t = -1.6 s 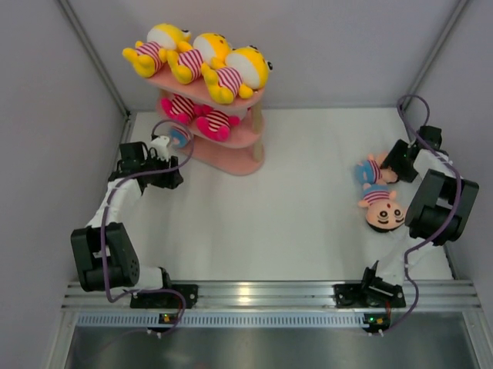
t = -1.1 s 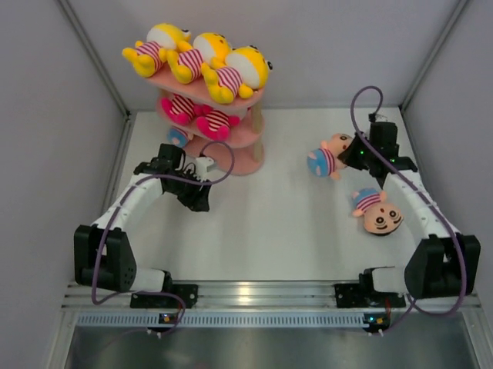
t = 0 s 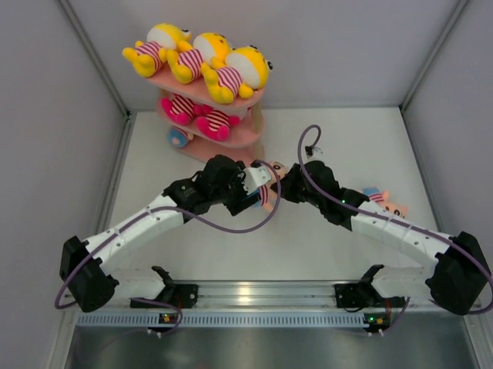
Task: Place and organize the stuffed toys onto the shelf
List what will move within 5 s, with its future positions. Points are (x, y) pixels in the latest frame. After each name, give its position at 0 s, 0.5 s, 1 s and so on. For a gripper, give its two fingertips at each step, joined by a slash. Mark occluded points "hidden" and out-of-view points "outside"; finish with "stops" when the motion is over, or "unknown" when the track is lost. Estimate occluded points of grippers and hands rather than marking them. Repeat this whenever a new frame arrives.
striped doll with blue pants: (268, 186) (250, 185) (232, 183) (218, 174) (212, 160) (206, 147) stops
robot's left gripper: (239, 183)/(248, 202) (244, 192)/(245, 195) (218, 194)/(218, 194) (189, 185)/(190, 186) (192, 160)/(192, 161) (197, 154)/(197, 154) (192, 148)/(201, 155) (185, 145)/(200, 154) (184, 149)/(201, 160) (183, 164)/(199, 177) (188, 189)/(203, 202)
robot's right gripper: (273, 186)/(274, 187) (266, 182)/(267, 182) (262, 185)/(280, 186) (272, 188)/(290, 189) (276, 188)/(295, 188) (277, 188)/(296, 188) (277, 188)/(297, 188) (282, 189)/(303, 190) (289, 190)/(312, 192) (368, 186)/(391, 207) (392, 209)/(410, 231)

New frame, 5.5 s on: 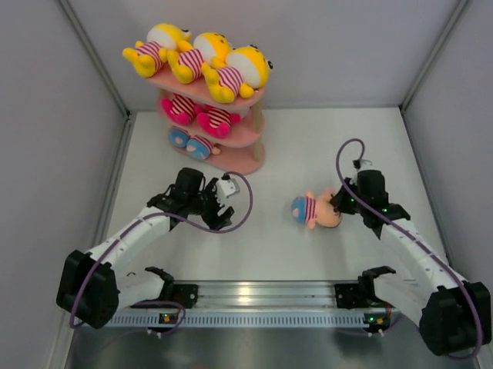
striped doll with blue pants: (317, 210) (279, 225) (263, 213) (233, 190) (228, 171) (228, 160) (231, 157) stops
robot's left gripper: (221, 204)/(231, 222) (241, 206)/(247, 231) (246, 221)/(247, 225) (212, 198)/(212, 198) (208, 180)/(208, 180) (216, 166)/(216, 166) (220, 160)/(220, 160) (224, 163)/(224, 163) (217, 154)/(226, 162) (207, 149)/(222, 161) (170, 172)/(189, 183)
robot's right gripper: (334, 200)/(335, 201) (283, 210)/(284, 210) (272, 202)/(272, 202) (269, 200)/(284, 196) (277, 200)/(293, 196) (280, 200)/(296, 195) (281, 202)/(297, 197) (282, 204)/(298, 199) (282, 204)/(298, 199) (283, 204)/(300, 199) (296, 203)/(321, 201)

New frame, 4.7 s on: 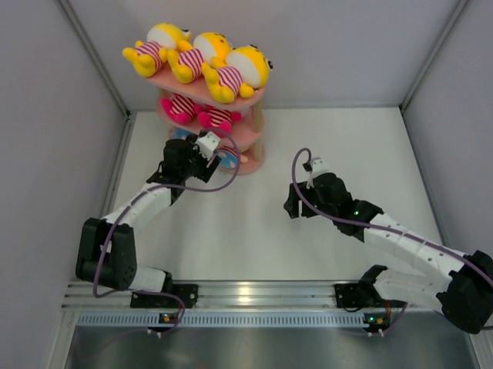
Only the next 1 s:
robot's left gripper: (198, 153)/(214, 166) (152, 195)/(173, 204) (138, 222)/(161, 229)
robot's right gripper: (285, 205)/(303, 200) (317, 200)/(343, 204) (332, 200)/(359, 206)

